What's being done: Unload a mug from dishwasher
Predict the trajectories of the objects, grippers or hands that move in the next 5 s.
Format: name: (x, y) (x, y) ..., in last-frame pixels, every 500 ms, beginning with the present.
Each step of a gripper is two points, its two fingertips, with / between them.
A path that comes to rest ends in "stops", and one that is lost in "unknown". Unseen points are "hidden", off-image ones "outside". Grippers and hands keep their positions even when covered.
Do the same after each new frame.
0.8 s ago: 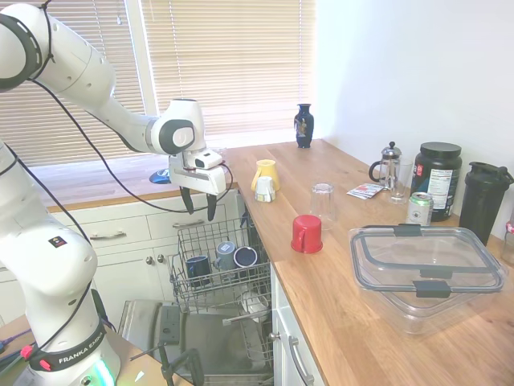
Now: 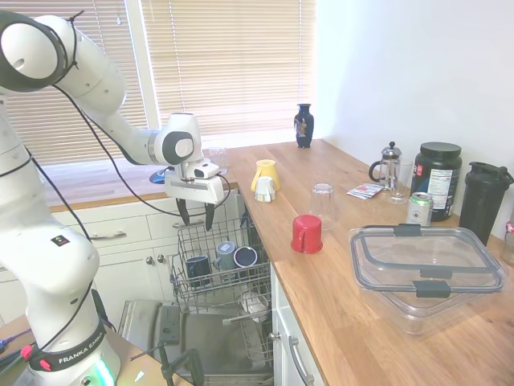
gripper: (209, 229)/(189, 225) (198, 244)/(178, 242) (197, 254)/(177, 255) (197, 260)/(176, 262) (200, 263)/(179, 265) (203, 271)/(182, 273) (206, 277)/(185, 279) (208, 279)/(186, 282) (202, 278)/(188, 280) (196, 277)/(192, 278) (196, 276)/(195, 276)

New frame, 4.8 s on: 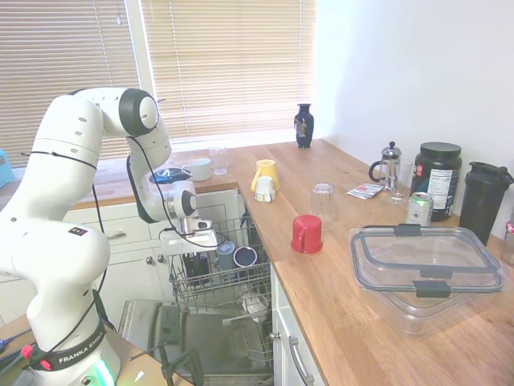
dark blue mug: (198, 269) (201, 251) (205, 232) (208, 214) (218, 199) (234, 195) (245, 195) (254, 199) (264, 202) (269, 201) (271, 200)
gripper: (195, 277)/(194, 277) (197, 266)/(195, 266) (200, 243)/(199, 243) (205, 225)/(203, 225) (213, 208)/(212, 208) (228, 205)/(227, 204) (240, 205)/(238, 205) (249, 207)/(248, 207) (258, 213)/(257, 213) (263, 211)/(262, 211) (263, 211)/(261, 211)

